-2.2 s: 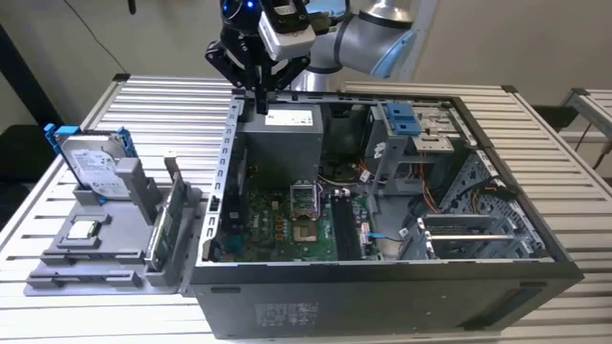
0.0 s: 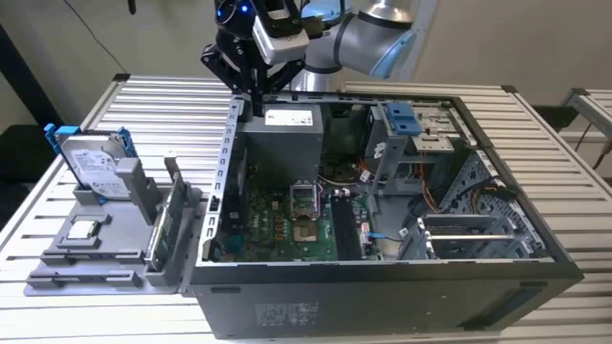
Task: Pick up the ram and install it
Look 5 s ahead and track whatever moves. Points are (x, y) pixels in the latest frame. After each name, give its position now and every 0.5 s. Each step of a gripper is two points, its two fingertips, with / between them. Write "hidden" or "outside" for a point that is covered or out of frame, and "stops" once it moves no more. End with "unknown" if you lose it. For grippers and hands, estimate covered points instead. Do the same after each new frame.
gripper: (259, 115)/(259, 115) (259, 115)/(258, 115) (256, 115)/(255, 115) (255, 115)/(255, 115) (254, 115)/(254, 115) (252, 115)/(252, 115) (248, 115)/(248, 115) (242, 115)/(241, 115) (236, 115)/(235, 115) (230, 115)/(230, 115) (225, 116)/(225, 116)

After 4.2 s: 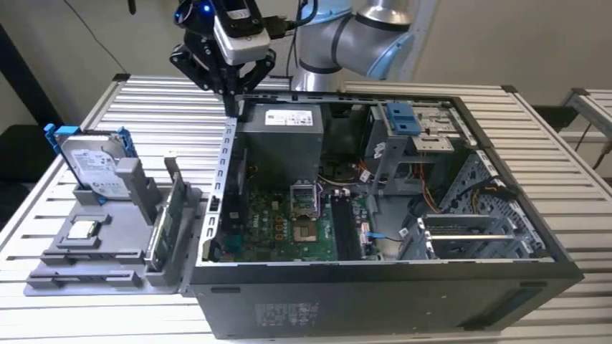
gripper: (233, 115)/(233, 115) (228, 116)/(228, 115) (224, 116)/(223, 116) (219, 116)/(218, 116) (214, 116)/(214, 116) (210, 116)/(209, 116) (204, 116)/(204, 116) (198, 116)/(197, 116) (192, 116)/(191, 116) (186, 116)/(185, 116) (181, 116)/(180, 116)

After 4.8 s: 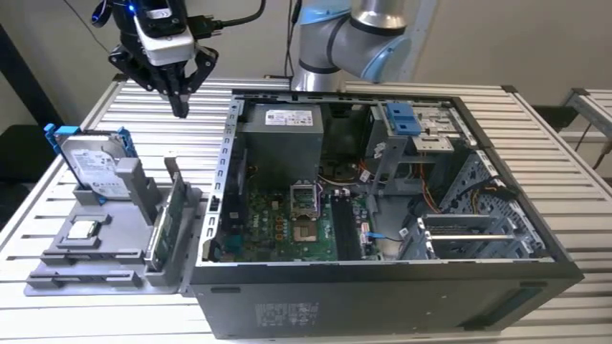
gripper: (183, 116)/(182, 116) (178, 116)/(177, 116) (173, 117)/(173, 117) (169, 117)/(168, 117) (163, 117)/(163, 117) (158, 117)/(157, 117) (152, 117)/(152, 117) (146, 117)/(146, 117) (141, 118)/(141, 118) (136, 118)/(136, 118) (131, 118)/(131, 118)

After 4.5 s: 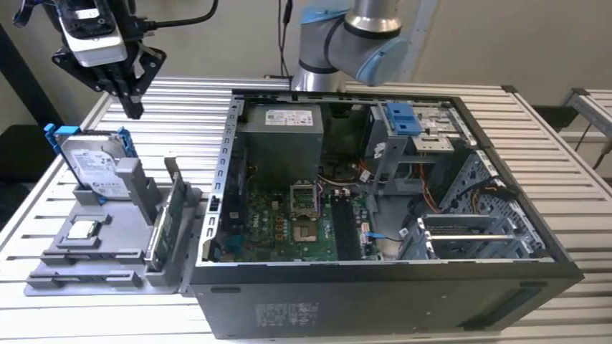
gripper: (136, 118)/(136, 118) (131, 118)/(131, 118) (126, 118)/(125, 118) (120, 118)/(120, 118) (115, 118)/(115, 118) (109, 119)/(108, 119) (101, 119)/(101, 119) (95, 119)/(94, 119) (89, 119)/(88, 119) (82, 119)/(82, 119) (77, 119)/(77, 119)

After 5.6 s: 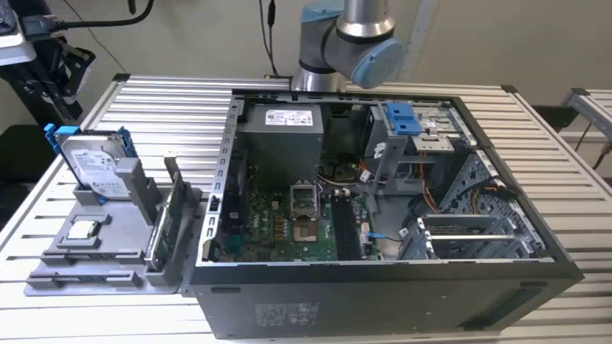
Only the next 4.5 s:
gripper: (73, 119)/(73, 119) (73, 119)/(72, 119) (72, 119)/(71, 119) (70, 121)/(69, 121) (68, 126)/(67, 126) (63, 135)/(63, 135) (60, 141)/(59, 141) (55, 150)/(55, 150) (52, 158)/(51, 158) (50, 163)/(50, 163)

